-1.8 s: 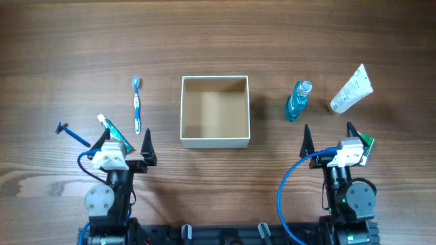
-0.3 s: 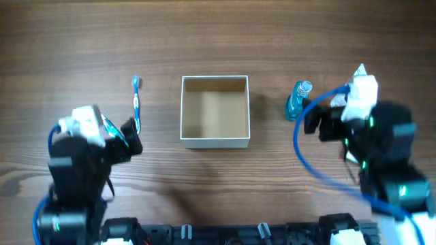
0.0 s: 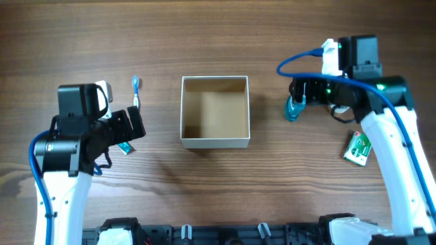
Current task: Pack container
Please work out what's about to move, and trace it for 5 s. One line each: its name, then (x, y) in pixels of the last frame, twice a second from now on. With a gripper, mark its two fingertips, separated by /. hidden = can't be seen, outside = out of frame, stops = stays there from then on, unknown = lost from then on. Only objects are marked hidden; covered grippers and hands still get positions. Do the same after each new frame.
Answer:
blue mouthwash bottle: (298, 101) (298, 101) (291, 98) (252, 94) (202, 94) stops
white lotion tube: (352, 91) (352, 91) (352, 91) (352, 91) (352, 91) (352, 91) (352, 91) (352, 91) (304, 83) (229, 84) (223, 84)
robot's right gripper: (292, 88)/(328, 88) (288, 92)/(315, 95) (296, 92)/(307, 93) (230, 74)/(244, 70) (198, 84)/(211, 84) (186, 85)/(220, 81) (384, 55)/(427, 75) (355, 82)/(368, 86) (340, 75)/(342, 76) (230, 76)/(232, 76) (217, 79)/(239, 78)

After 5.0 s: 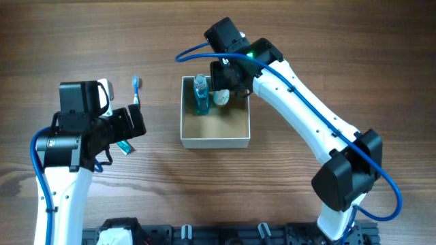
green soap box: hidden hidden (359, 148) (359, 148) (357, 147) (336, 129) (289, 104) (239, 117) (229, 124) (223, 123) (223, 123)
robot's left gripper: (104, 126)/(141, 117) (104, 126)/(141, 117) (104, 127)/(141, 118) (104, 127)/(141, 118) (104, 127)/(141, 118) (104, 127)/(141, 118) (104, 127)/(141, 118) (104, 127)/(141, 118) (104, 127)/(141, 118) (102, 99)/(136, 90) (126, 106)/(156, 97)
robot's right gripper: (217, 79)/(239, 78) (303, 54)/(337, 68) (325, 127)/(355, 151) (345, 129)/(372, 149) (340, 137)/(365, 155) (345, 143)/(358, 152) (268, 102)/(284, 102) (232, 113)/(247, 117) (229, 114)/(250, 119) (319, 101)/(351, 117) (307, 106)/(338, 120)

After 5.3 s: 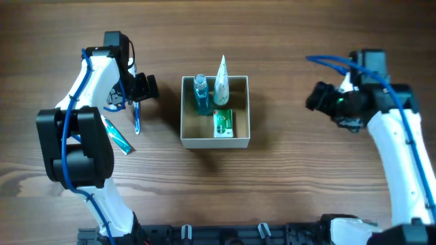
blue and white toothbrush: (137, 105) (137, 105) (137, 105) (159, 105) (203, 109) (214, 119) stops
teal toothpaste tube: (115, 134) (115, 134) (115, 134) (115, 134) (115, 134) (115, 134) (115, 134) (115, 134) (122, 126) (130, 116) hidden
robot's left gripper: (127, 106)/(156, 97) (132, 105)/(153, 98) (132, 106)/(149, 102) (136, 106)/(137, 106) (222, 111)/(223, 112) (213, 109)/(219, 125) (77, 93)/(118, 82) (96, 137)/(122, 119) (109, 131)/(116, 125) (110, 122)/(111, 122) (197, 105)/(198, 106)
robot's right gripper: (307, 102)/(335, 116) (321, 109)/(347, 124) stops

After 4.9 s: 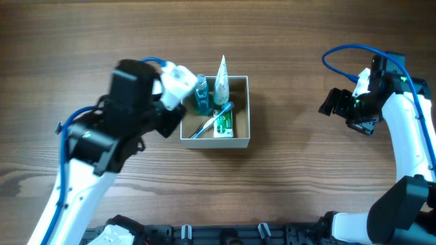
blue razor: (72, 134) (72, 134) (72, 134) (71, 133) (71, 133) (71, 133) (74, 130) (136, 87) hidden (228, 118) (228, 118)
robot's left gripper: (178, 97)/(179, 98) (219, 112)/(221, 125) (72, 89)/(113, 86) (59, 141)/(81, 116) (63, 150)/(85, 126) (70, 145)/(84, 130) (84, 137)/(84, 137) (136, 103)/(137, 103) (216, 122)/(217, 123) (195, 95)/(214, 128) (89, 83)/(128, 74)
robot's right gripper: (321, 111)/(347, 124) (321, 111)/(347, 124) (321, 111)/(347, 124) (321, 111)/(347, 124) (321, 111)/(347, 124) (321, 111)/(347, 125) (321, 111)/(347, 125) (321, 111)/(347, 125) (321, 110)/(347, 124) (321, 111)/(347, 124) (280, 77)/(312, 77)

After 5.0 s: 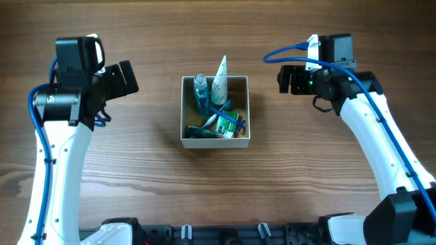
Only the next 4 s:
robot's left gripper: (89, 83)/(128, 74) (87, 122)/(128, 114) (96, 164)/(133, 154) (96, 165)/(133, 154) (96, 165)/(133, 154) (96, 165)/(133, 154) (107, 138)/(141, 132) (110, 132)/(144, 129) (110, 132)/(144, 129)
robot's right gripper: (280, 77)/(312, 77) (313, 115)/(353, 115) (315, 139)/(353, 142) (311, 141)/(347, 140) (298, 129)/(334, 123) stops

